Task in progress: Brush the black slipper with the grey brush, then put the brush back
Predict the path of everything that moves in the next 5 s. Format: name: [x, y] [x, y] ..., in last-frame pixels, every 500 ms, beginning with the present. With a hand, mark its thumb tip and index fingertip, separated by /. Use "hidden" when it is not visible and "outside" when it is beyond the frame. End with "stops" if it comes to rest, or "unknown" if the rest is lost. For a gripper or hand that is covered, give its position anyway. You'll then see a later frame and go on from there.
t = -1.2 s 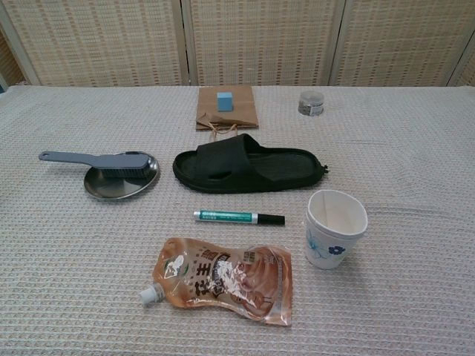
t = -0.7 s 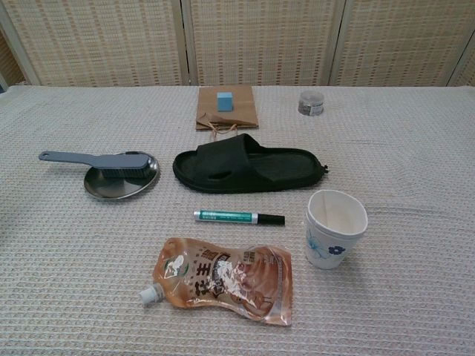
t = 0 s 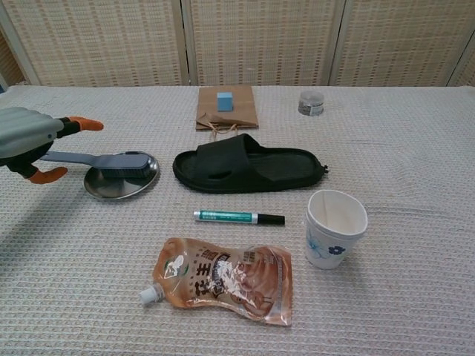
grey brush: [101, 162] [101, 162] [101, 163] [100, 163] [101, 163] [105, 155] [120, 143] [140, 140] [157, 143] [174, 142] [185, 142]
left robot hand: [66, 170]/[102, 127] [80, 172]/[112, 135] [102, 173]/[129, 143] [103, 172]/[121, 154] [106, 171]/[123, 154] [109, 163]/[126, 146] [123, 151]/[140, 132] [145, 147]/[160, 129] [162, 151]/[176, 133] [178, 150]/[192, 131] [190, 150]/[204, 131]
right robot hand: outside outside outside outside outside outside outside [364, 154]/[322, 142] [342, 172]/[303, 161] stops

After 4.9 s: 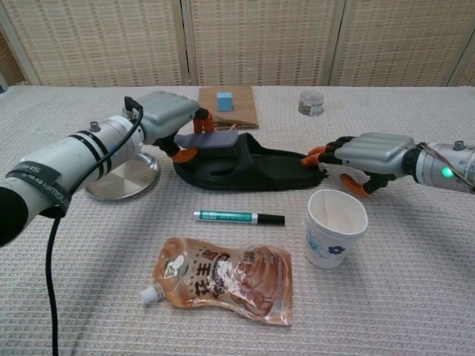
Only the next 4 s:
grey brush: [191, 142] [160, 142] [205, 148] [183, 142] [154, 136] [91, 140] [78, 158] [76, 169] [73, 175]
left robot hand: [196, 151]/[210, 131] [164, 148]/[178, 131] [207, 157]/[223, 137] [188, 151]/[203, 131] [158, 145]/[173, 125] [93, 149]/[110, 130] [80, 167]/[96, 148] [85, 177]/[111, 144] [69, 160]/[103, 111]
right robot hand: [341, 176]/[302, 163] [345, 176]/[305, 163] [349, 175]/[309, 163] [350, 175]/[310, 163] [351, 174]/[311, 163] [347, 170]/[306, 158] [350, 151]/[304, 126] [357, 142]/[311, 107] [384, 135]/[335, 84]

